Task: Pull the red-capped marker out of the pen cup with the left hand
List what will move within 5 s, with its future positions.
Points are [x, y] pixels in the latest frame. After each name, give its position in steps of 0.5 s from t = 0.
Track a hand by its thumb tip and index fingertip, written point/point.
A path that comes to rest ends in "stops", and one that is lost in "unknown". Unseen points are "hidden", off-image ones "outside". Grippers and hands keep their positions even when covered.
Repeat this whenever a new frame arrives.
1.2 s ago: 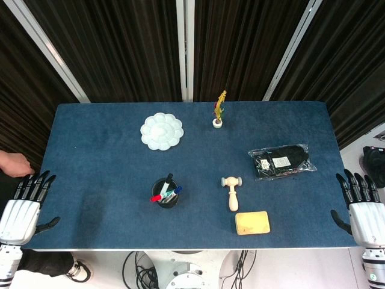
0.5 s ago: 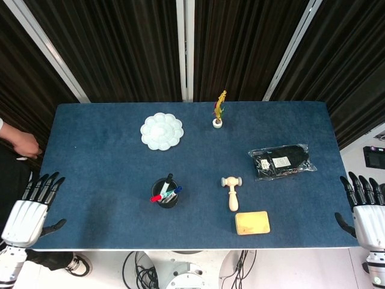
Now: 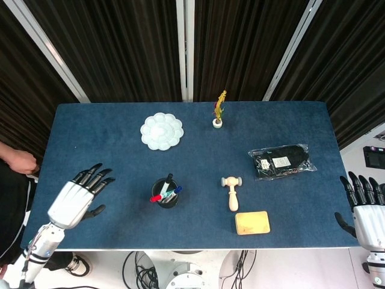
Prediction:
red-capped marker: [162, 196] [162, 196] [162, 196] [162, 196] [162, 196] [162, 196] [163, 195] [154, 184] [140, 172] [125, 173] [119, 180]
left robot hand: [105, 206]/[115, 179] [140, 207]/[150, 184] [151, 203]/[157, 183] [154, 202]/[159, 186] [155, 202]/[158, 190] [155, 202]/[157, 194] [155, 203]/[156, 194] [144, 193]/[144, 184] [130, 181]/[130, 173] [118, 178]/[118, 158] [111, 181]/[109, 143]
right robot hand: [336, 213]/[340, 176] [339, 213]/[346, 177] [343, 213]/[351, 177] [344, 213]/[353, 176] [344, 213]/[353, 176] [344, 214]/[353, 176] [345, 214]/[353, 176] [342, 213]/[351, 176] stops

